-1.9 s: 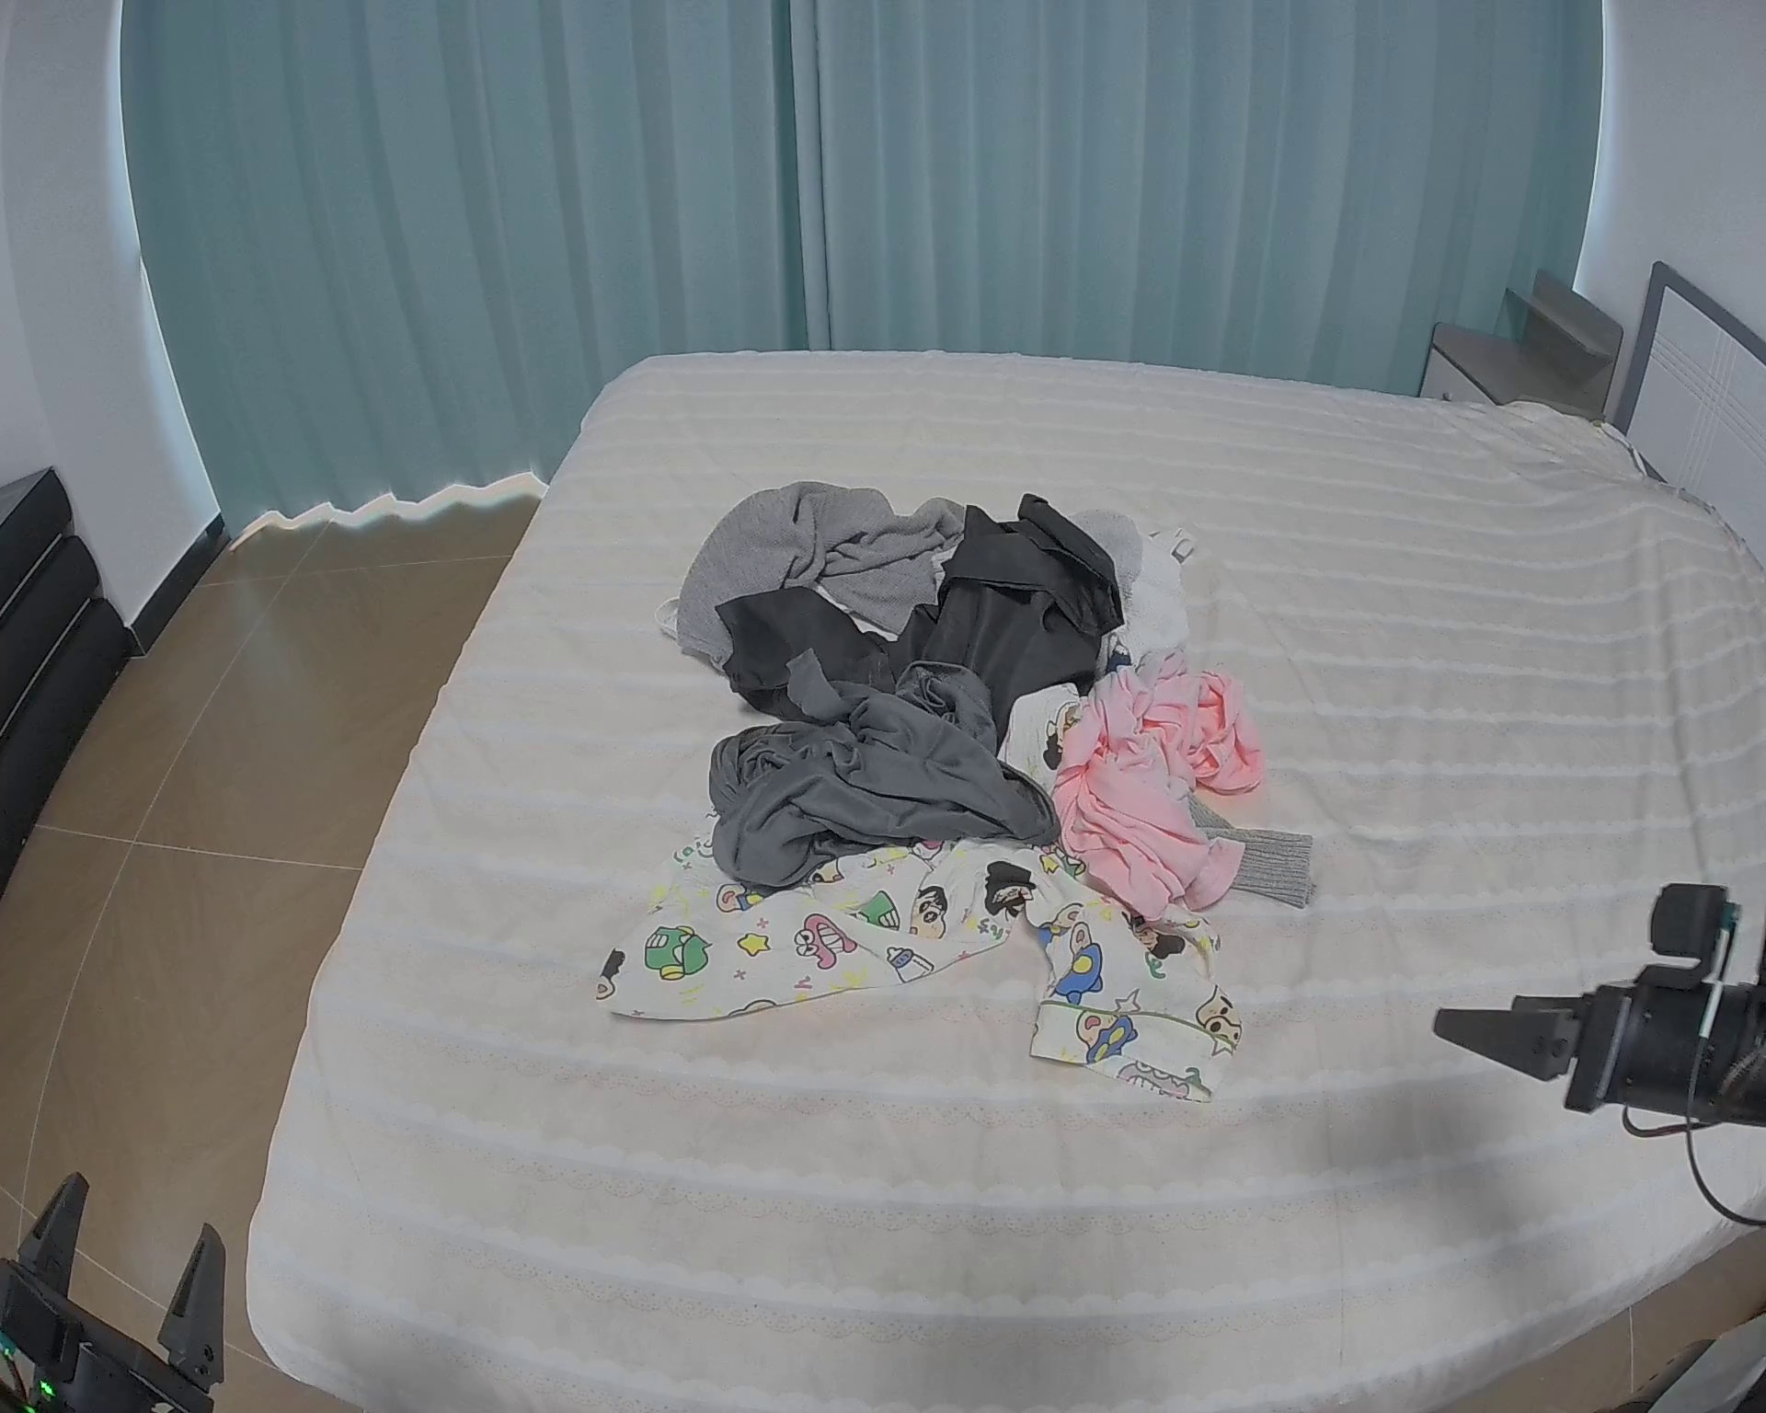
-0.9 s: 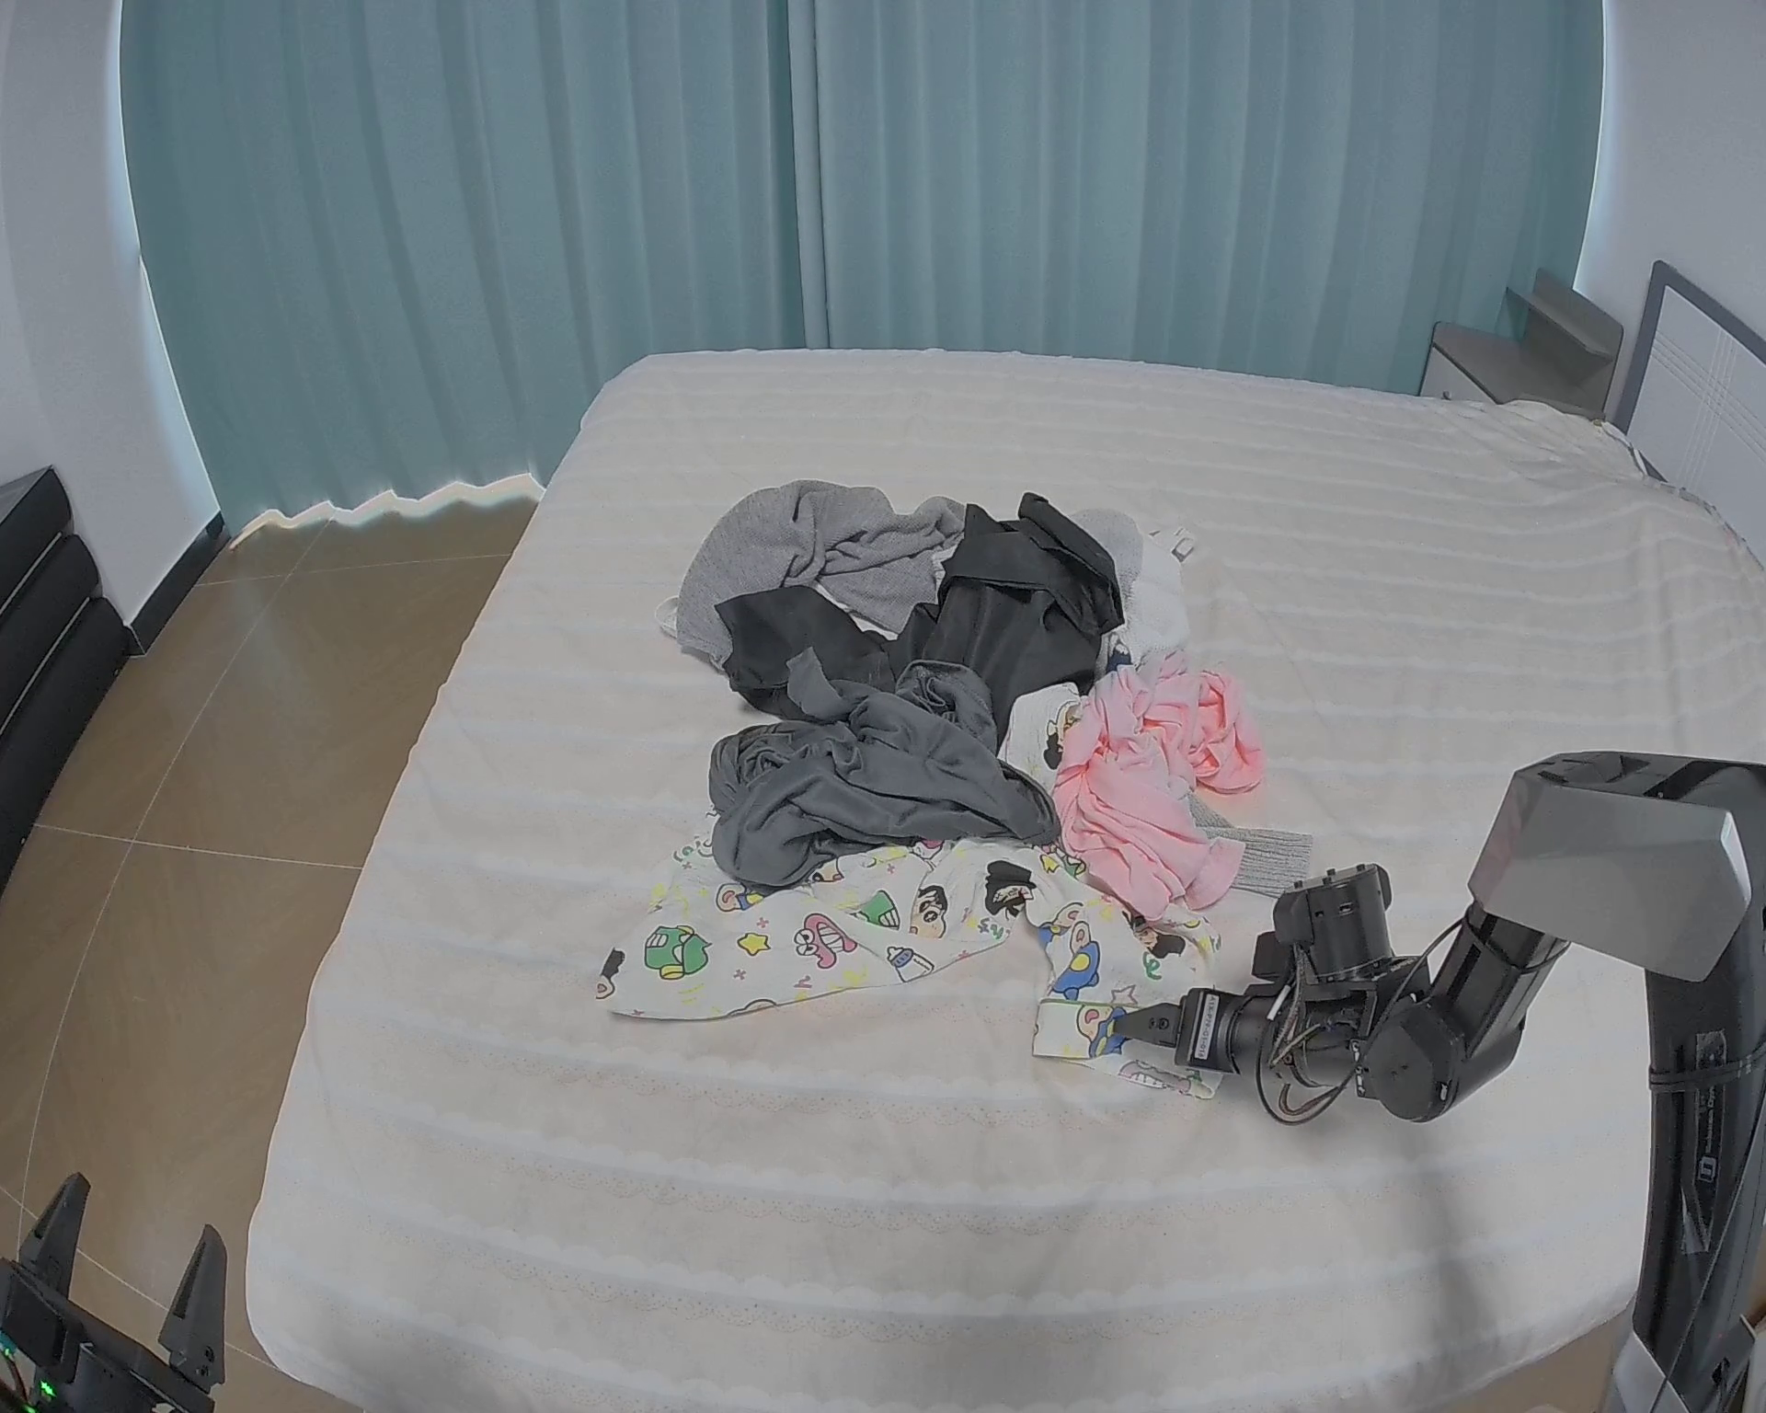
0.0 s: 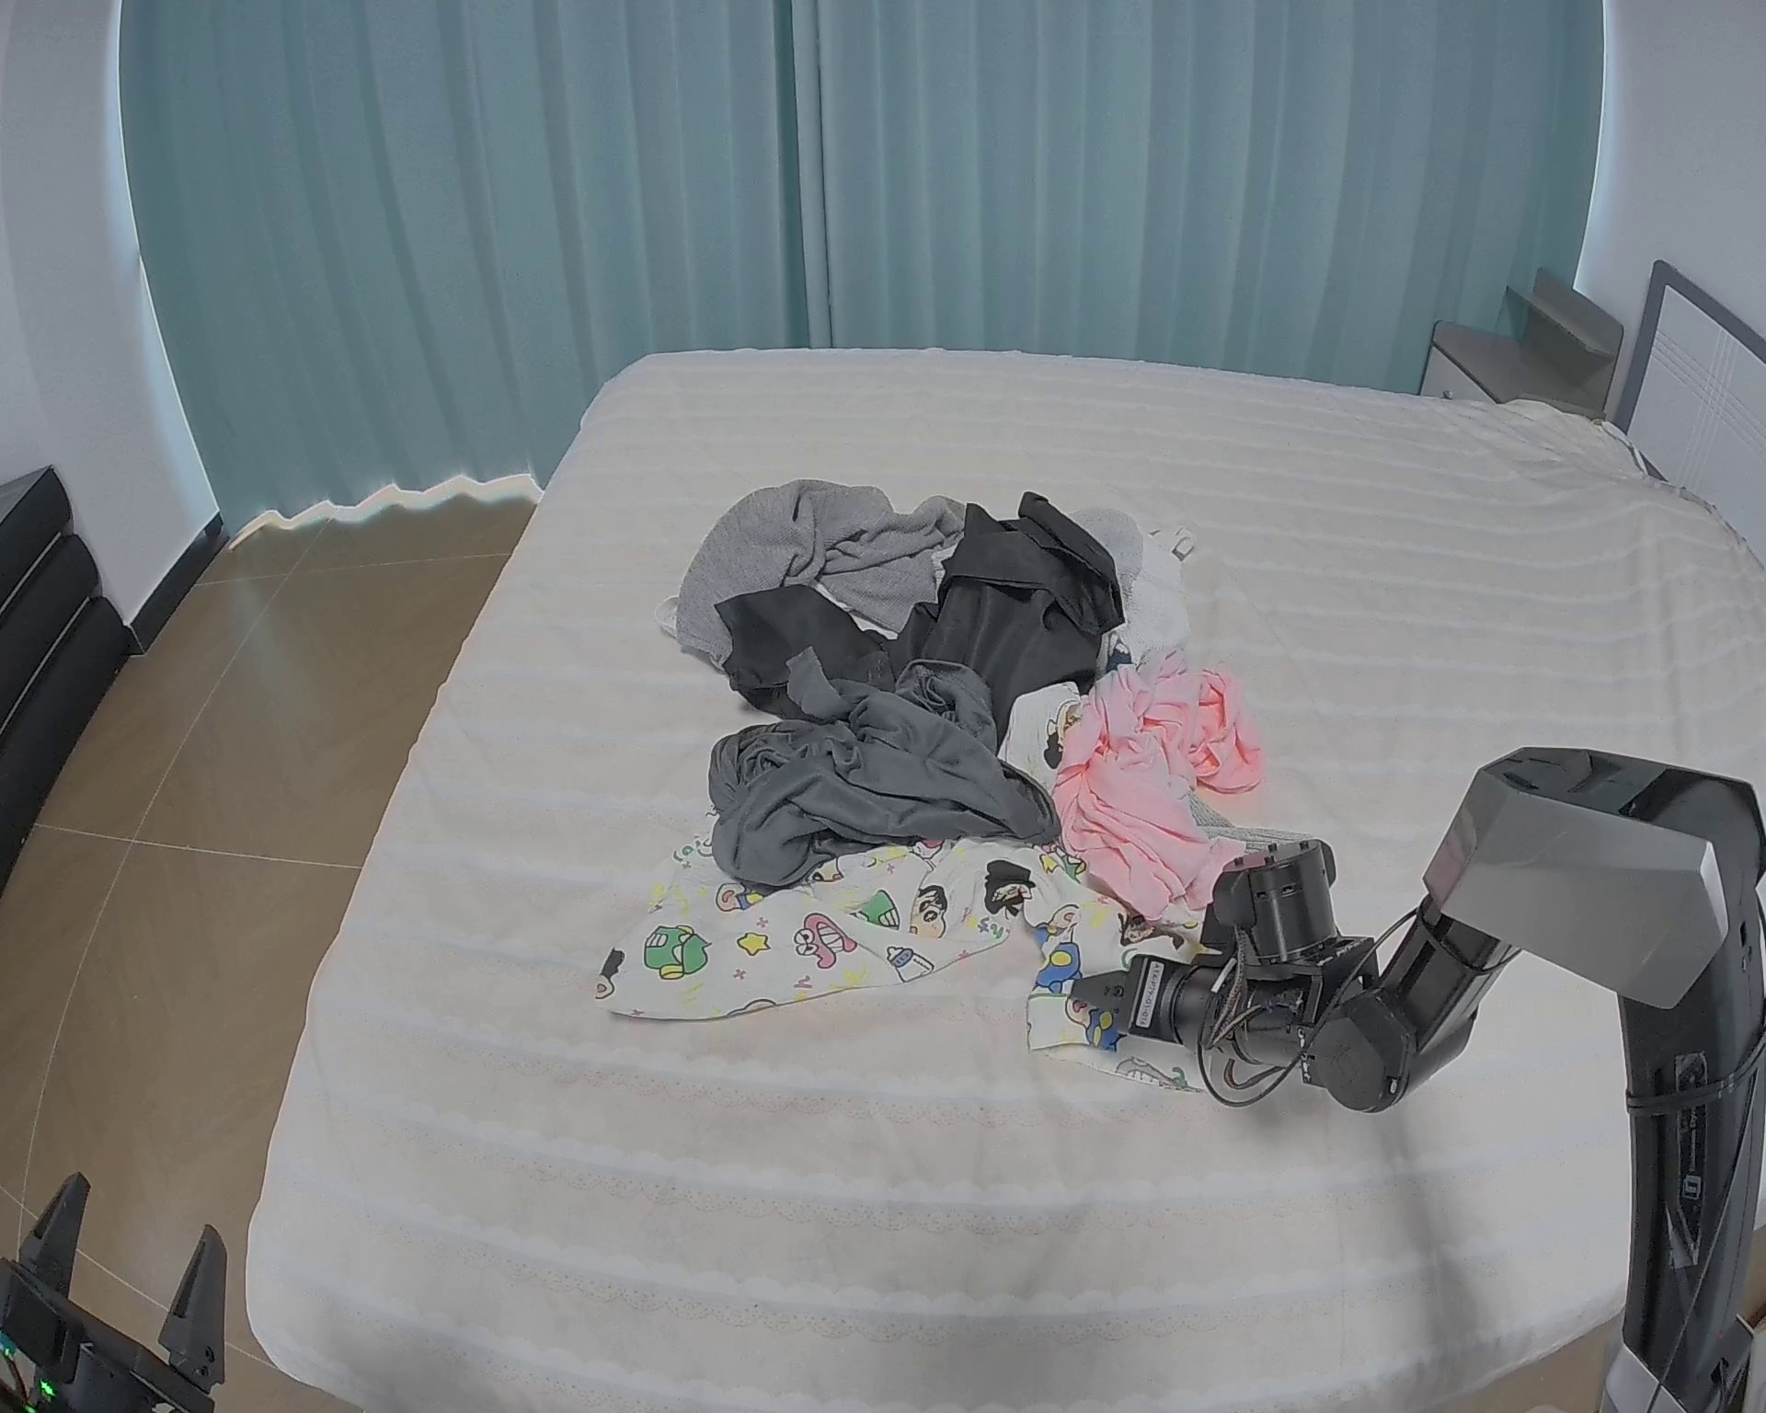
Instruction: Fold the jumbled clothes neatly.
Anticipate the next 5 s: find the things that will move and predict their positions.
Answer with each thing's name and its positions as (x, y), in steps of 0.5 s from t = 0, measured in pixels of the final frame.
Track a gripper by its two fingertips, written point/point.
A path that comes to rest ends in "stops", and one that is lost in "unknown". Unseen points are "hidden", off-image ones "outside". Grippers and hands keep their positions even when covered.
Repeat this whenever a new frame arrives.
white cartoon-print pajama shirt: (958, 916) (970, 917) (984, 918) (998, 919) (1022, 887) (1031, 865) (1024, 837) (1021, 824) (1043, 838) (1074, 860) (1117, 843)
robot's left gripper: (84, 1187)/(207, 1240) (84, 1188)/(208, 1240) (84, 1187)/(209, 1241) (32, 1112)/(148, 1196) (216, 1095)/(343, 1277) (468, 1070)/(565, 1224) (713, 1057)/(818, 1167) (766, 1012)/(888, 1087) (781, 1007)/(900, 1073) (783, 982)/(789, 985) (614, 714)/(621, 715)
robot's right gripper: (1074, 971)/(1153, 990) (1119, 997)/(1123, 998) (1153, 997)/(1158, 998) (1226, 878)/(1230, 878) (1231, 729)/(1234, 730) (1204, 655)/(1207, 656) (1149, 571)/(1152, 574) (1137, 547)/(1140, 549) (1152, 549)/(1154, 552) (1266, 595)/(1268, 597) (1446, 604)/(1448, 606)

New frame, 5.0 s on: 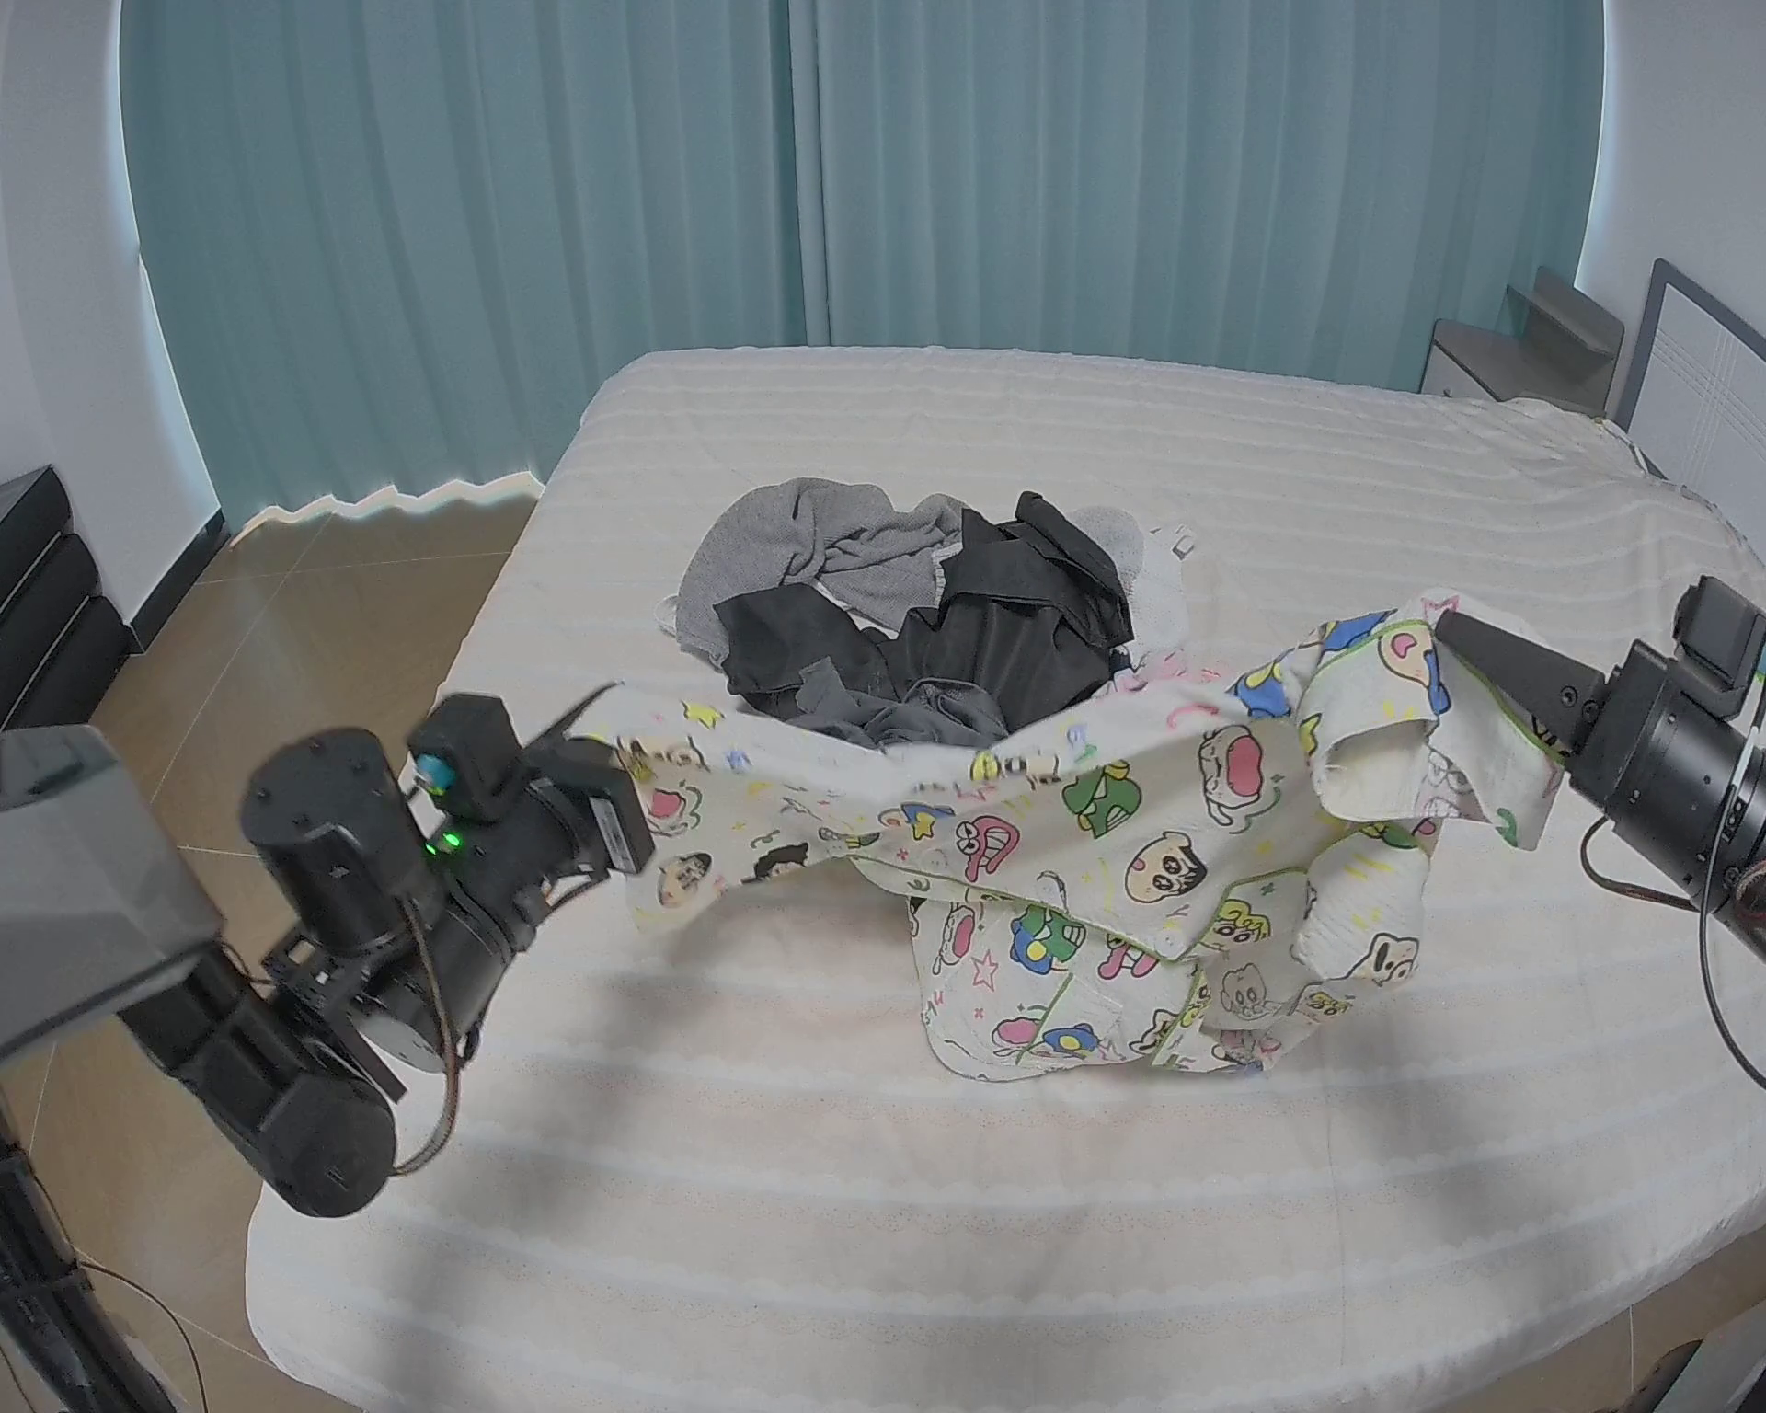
white cartoon-print pajama shirt: (1120, 842) (1043, 676) (999, 566) (993, 593) (975, 639) (961, 677) (965, 682) (968, 686) stops
robot's left gripper: (600, 691)/(607, 692) (447, 409)/(455, 408) (270, 222)/(277, 219) (214, 296)/(221, 293) (184, 306)/(190, 303) (179, 333)/(184, 330) (182, 342)/(188, 339) (186, 356)/(192, 354) (193, 383)/(200, 380) stops
robot's right gripper: (1456, 600)/(1458, 602) (1605, 425)/(1605, 429) (1726, 263)/(1724, 268) (1740, 294)/(1738, 299) (1746, 283)/(1744, 287) (1742, 293)/(1740, 298) (1736, 313)/(1733, 317) (1730, 333)/(1728, 337) (1722, 340)/(1720, 344) stops

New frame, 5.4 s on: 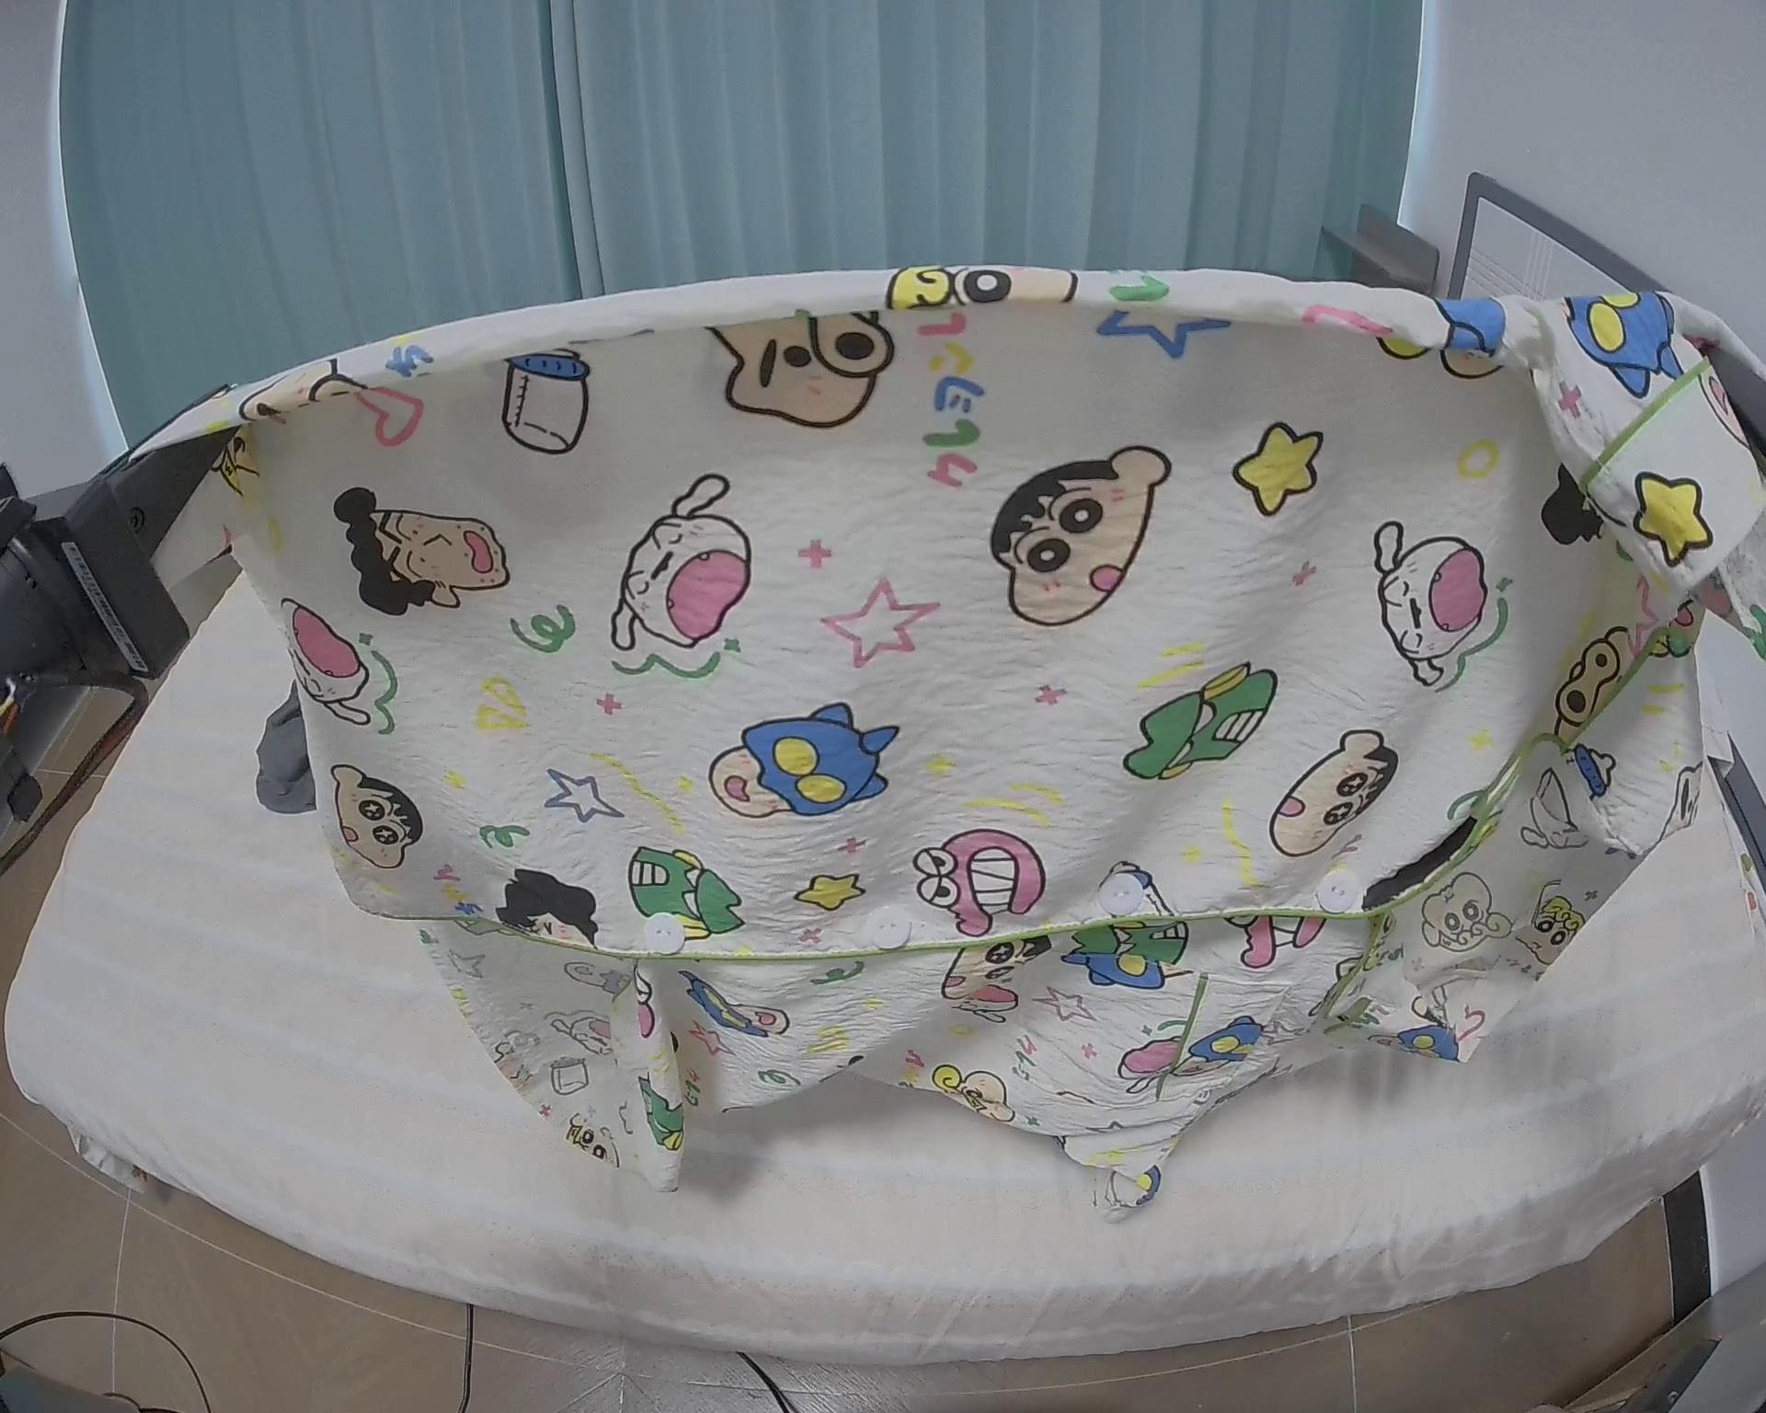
white cartoon-print pajama shirt: (982, 684) (1002, 645) (1007, 757) (1039, 880) (1064, 912) (1067, 924) (1070, 936) (1065, 966) (1058, 1000) (1052, 1027) (1054, 1032)
robot's left gripper: (198, 405)/(204, 403) (191, 413)/(197, 411) (167, 462)/(173, 460) (260, 691)/(267, 692) (380, 690)/(387, 690) (507, 621)/(515, 621) (595, 595)/(602, 595) (704, 636)/(710, 636) (736, 681)/(741, 681) (709, 717)/(801, 720) (673, 753)/(784, 754)
robot's right gripper: (1719, 329)/(1717, 333) (1742, 322)/(1740, 326) outside (1729, 528)/(1726, 530) (1648, 605)/(1648, 608) (1588, 588)/(1590, 591) (1524, 607)/(1527, 610) (1438, 645)/(1442, 647) (1377, 680)/(1380, 681) (1327, 711)/(1345, 719) (1324, 669)/(1396, 706)

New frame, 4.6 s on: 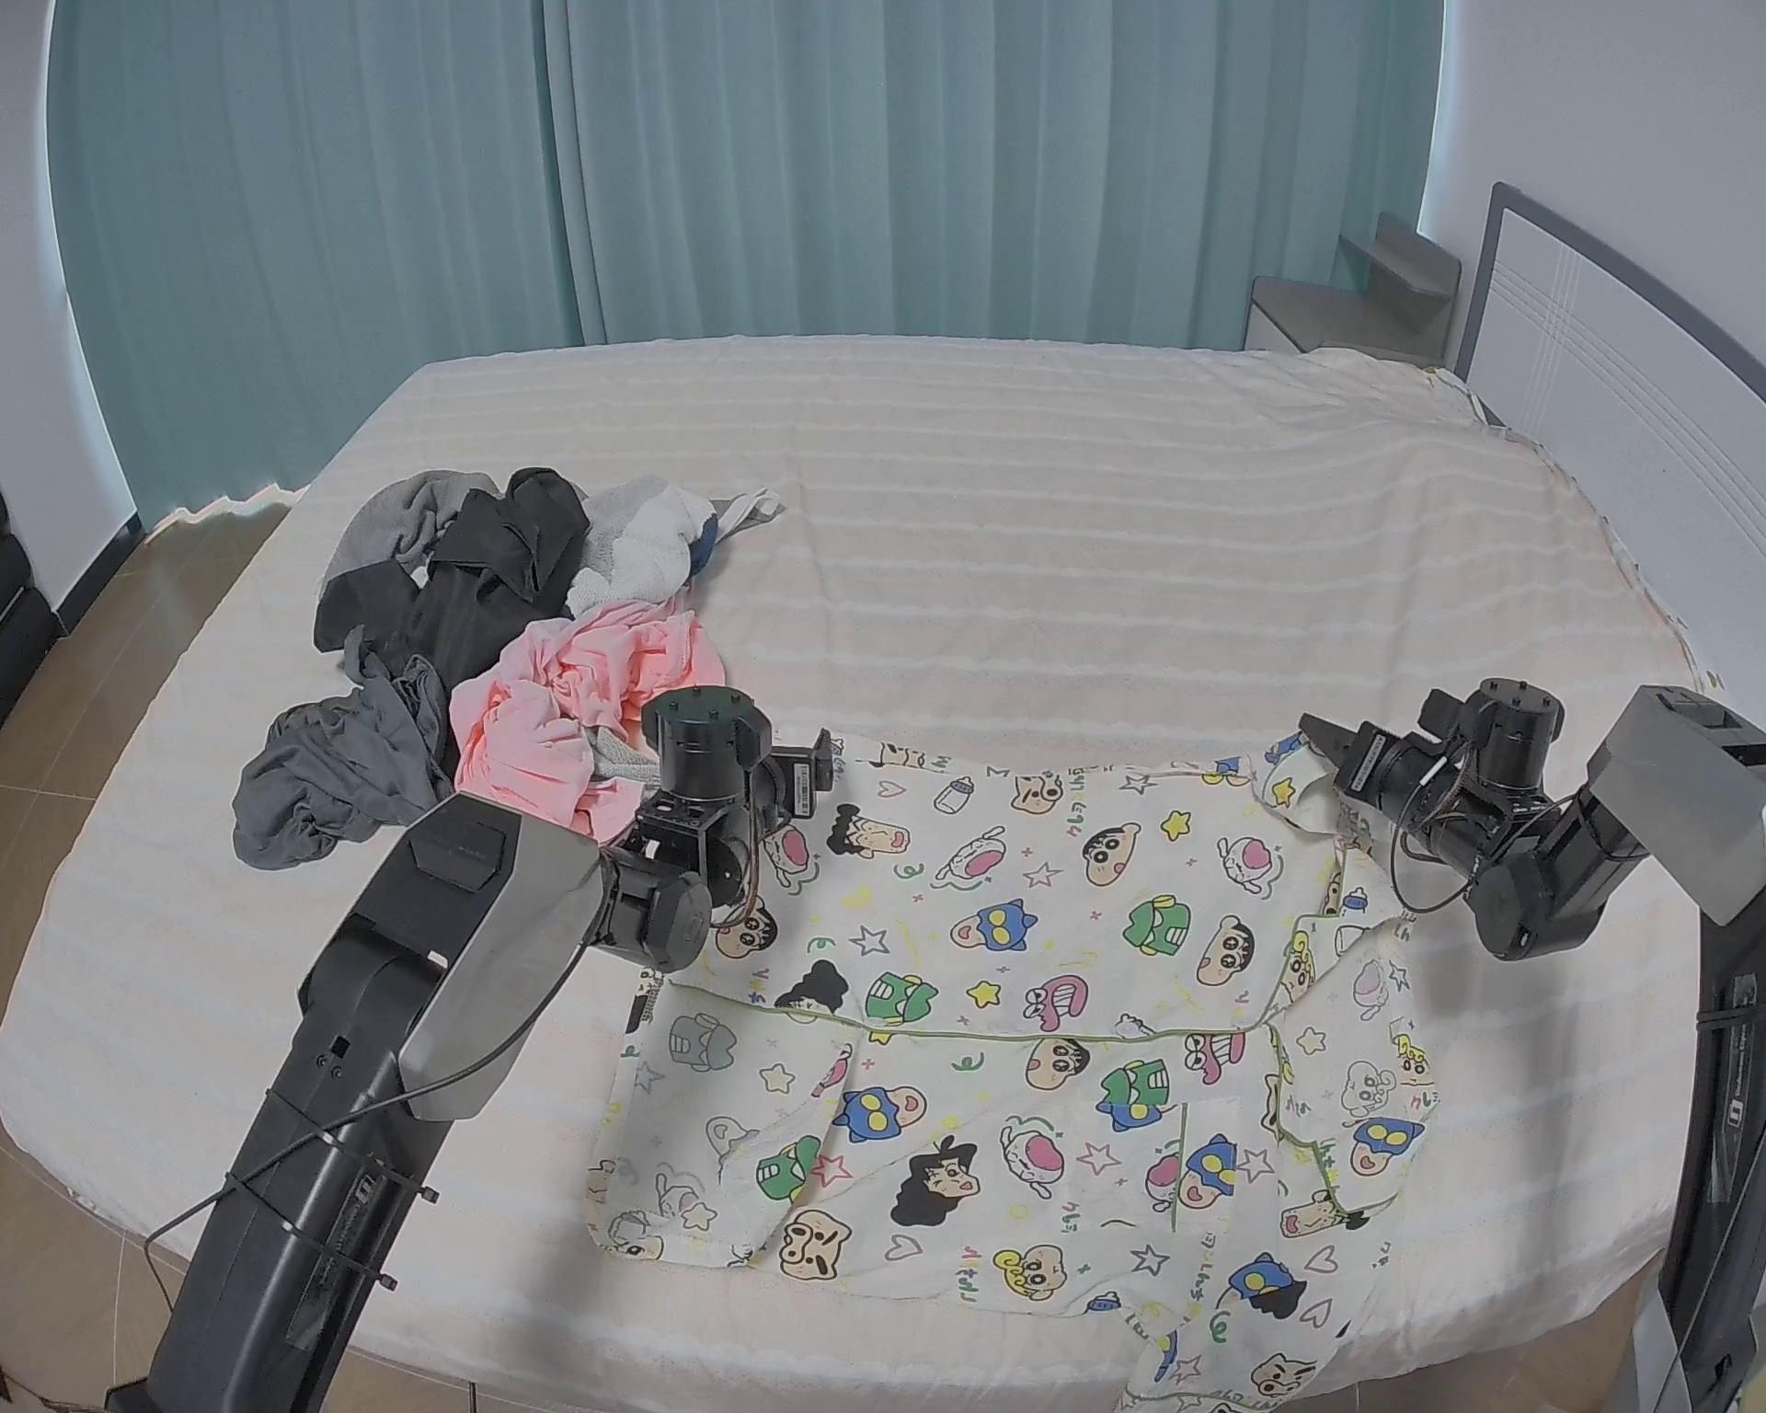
white cartoon-print pajama shirt: (1051, 1032) (1055, 1032) (1059, 1032) (1062, 1032) (1062, 1032) (1062, 1034) (1062, 1053) (1060, 1083) (1064, 1089) (1073, 1060) (1083, 1030)
robot's left gripper: (698, 724)/(809, 728) (670, 749)/(781, 749) (672, 726)/(785, 725) (659, 717)/(777, 715) (632, 804)/(754, 783) (618, 832)/(740, 794) (625, 835)/(748, 799) (623, 865)/(746, 829) (619, 878)/(742, 843) (607, 870)/(728, 833) (582, 860)/(703, 820)
robot's right gripper: (1309, 705)/(1354, 724) (1326, 666)/(1398, 703) (1331, 735)/(1409, 778) (1389, 700)/(1464, 752) (1342, 730)/(1393, 823) (1304, 745)/(1360, 843) (1300, 761)/(1359, 856) (1306, 802)/(1365, 895) (1290, 808)/(1347, 900) (1280, 661)/(1328, 757) (1267, 535)/(1327, 615)

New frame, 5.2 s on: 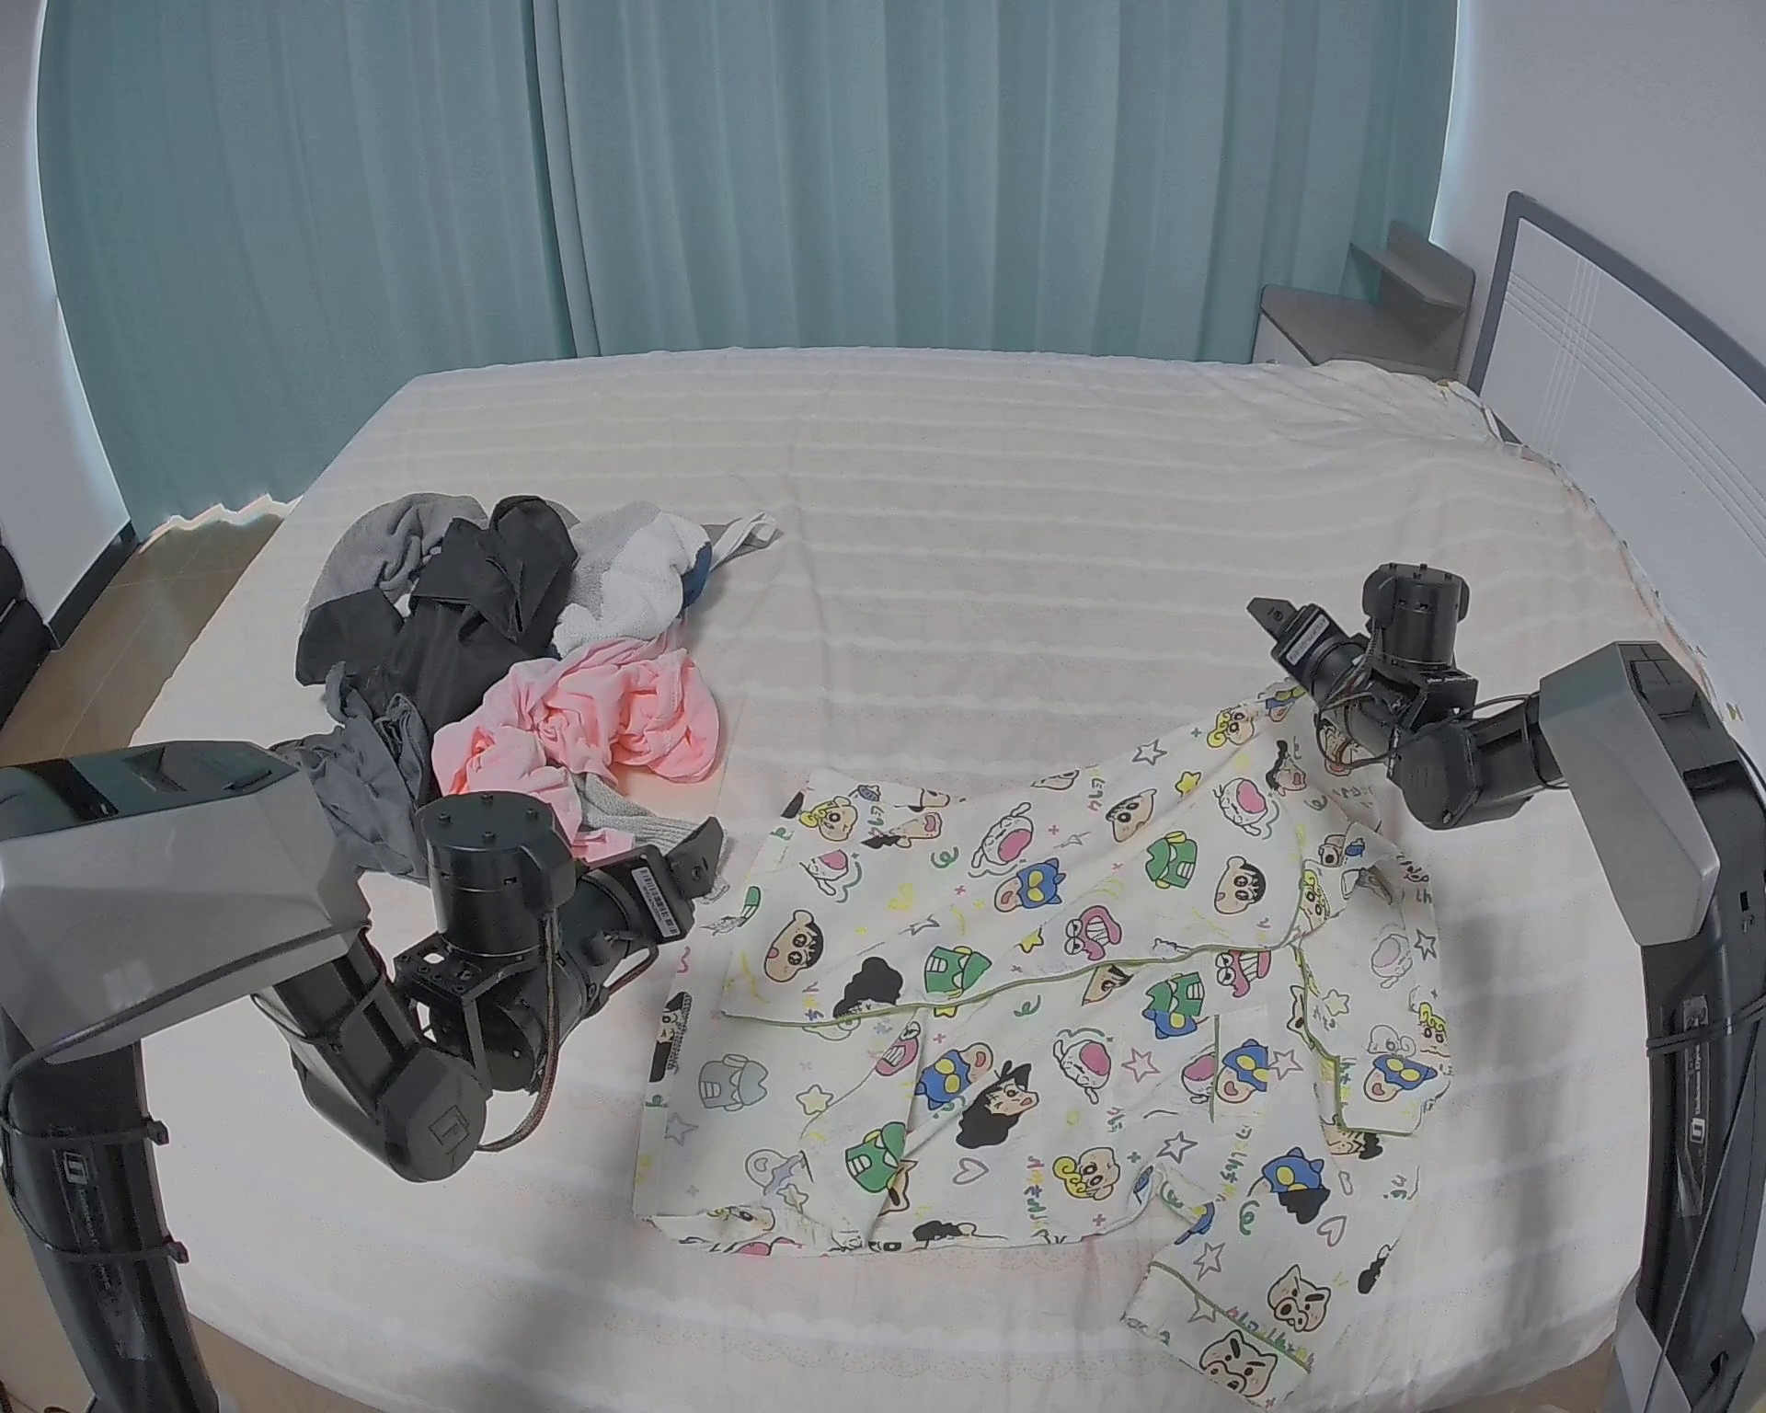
robot's left gripper: (580, 861)/(701, 822) (591, 891)/(716, 861) (626, 964)/(753, 949) (709, 1086)/(838, 1106) (788, 1089)/(914, 1084) (786, 1115)/(911, 1105) (801, 1128)/(927, 1121) (855, 1125)/(862, 1125) (806, 1085)/(813, 1085) (757, 1023)/(764, 1023) (718, 972)/(725, 972)
robot's right gripper: (1255, 594)/(1323, 665) (1270, 606)/(1349, 662) (1301, 682)/(1378, 741) (1338, 789)/(1417, 847) (1342, 803)/(1423, 860) (1348, 822)/(1428, 877) (1344, 831)/(1425, 886) (1343, 834)/(1423, 888) (1343, 836)/(1423, 891) (1344, 851)/(1425, 904) (1339, 867)/(1422, 919)

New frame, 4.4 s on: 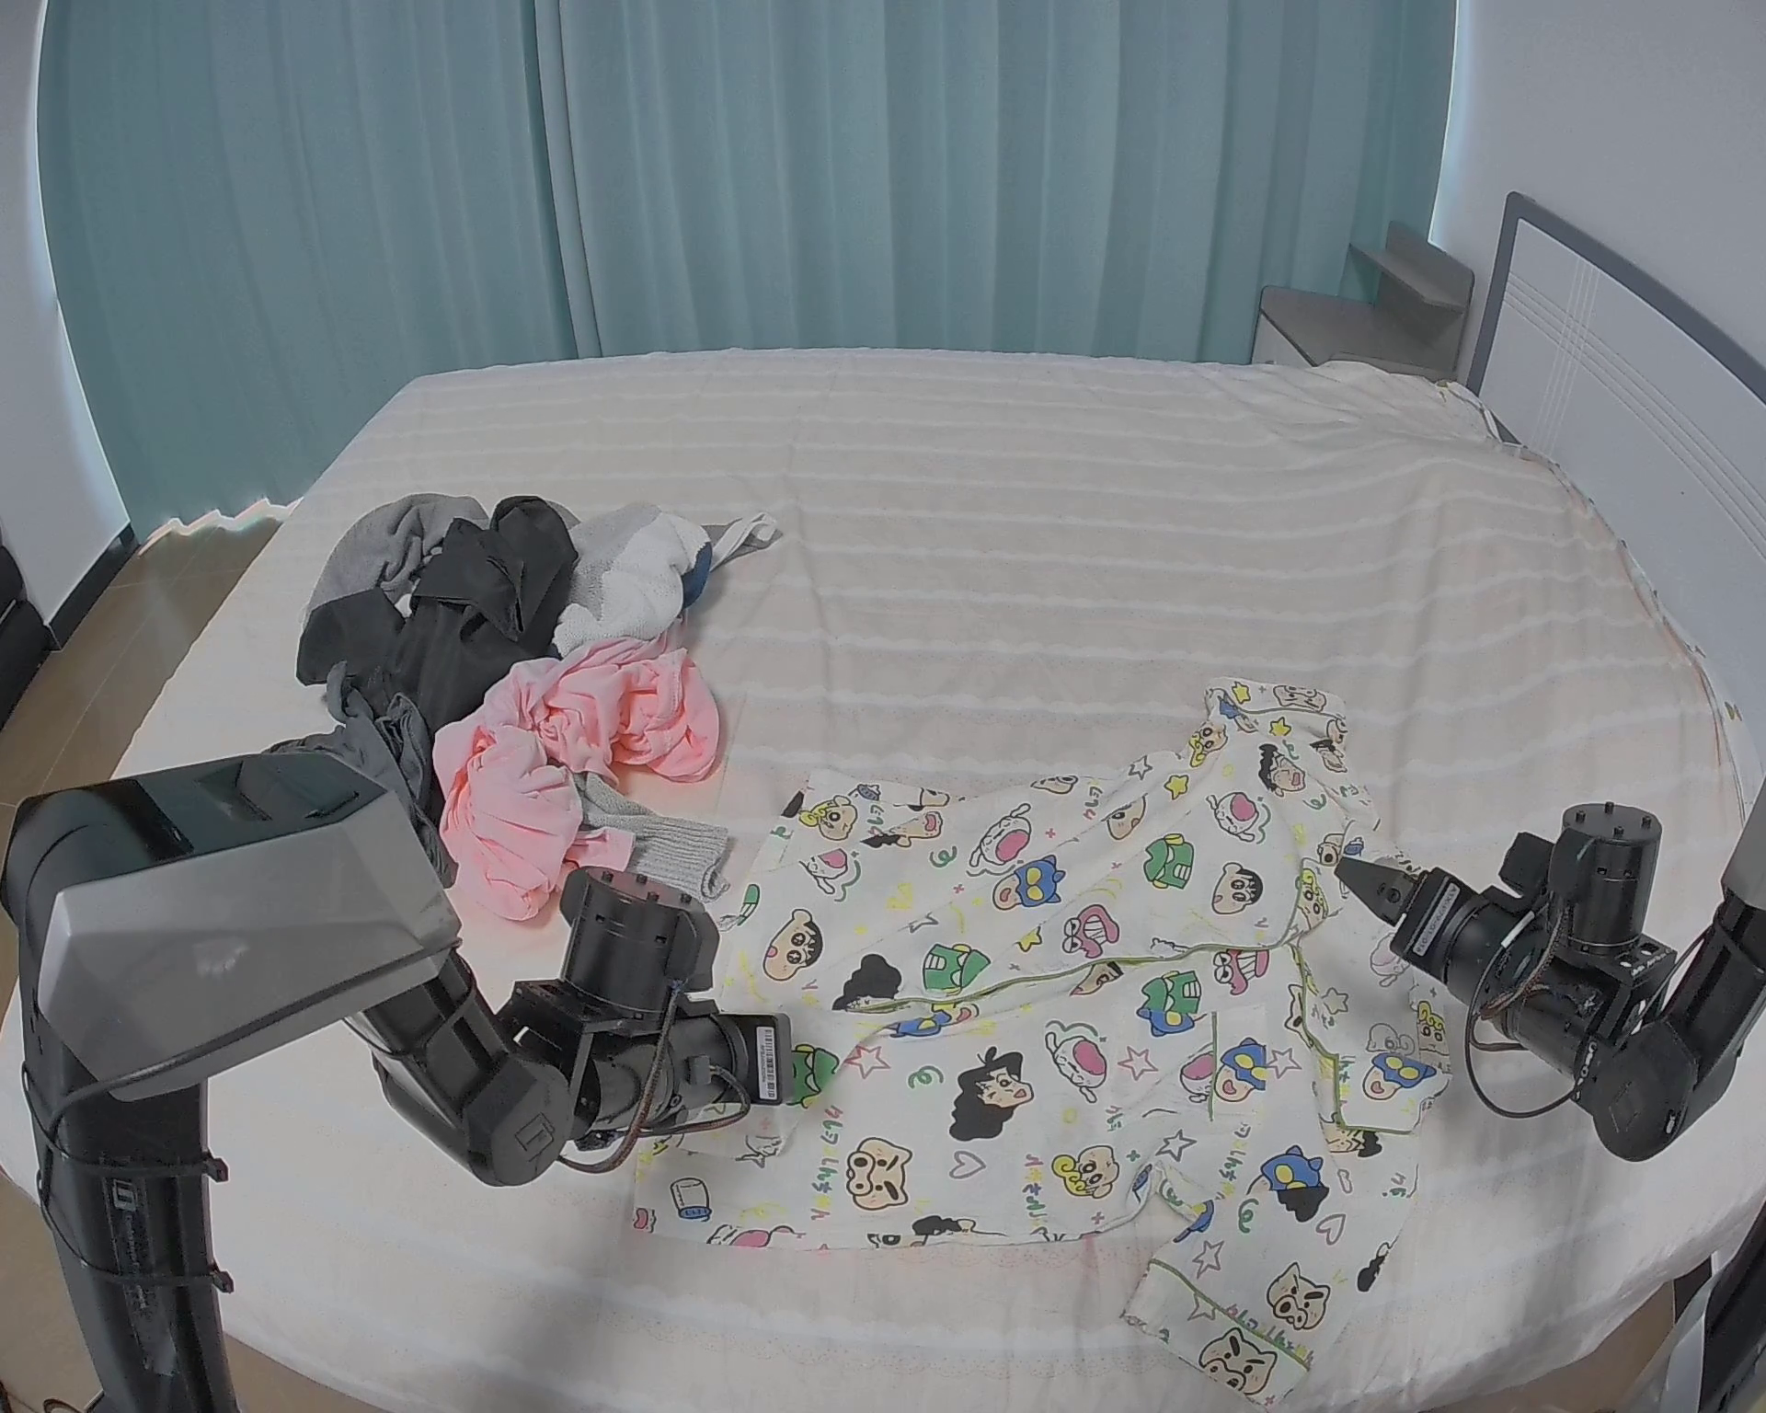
robot's left gripper: (765, 1031)/(772, 1031) (717, 975)/(724, 975) (735, 1000)/(741, 1000) (717, 974)/(730, 974) (672, 984)/(787, 986) (692, 1018)/(798, 1021) (738, 1030)/(743, 1030) (702, 942)/(707, 943) (698, 875)/(703, 875) (690, 905)/(699, 906) (612, 908)/(732, 917)
robot's right gripper: (1344, 850)/(1425, 903) (1341, 864)/(1423, 916) (1336, 874)/(1419, 924) (1334, 887)/(1415, 934) (1332, 896)/(1413, 942) (1332, 897)/(1413, 942) (1333, 896)/(1414, 942) (1333, 896)/(1414, 943) (1332, 899)/(1414, 946) (1335, 897)/(1416, 943) (1364, 928)/(1444, 973)

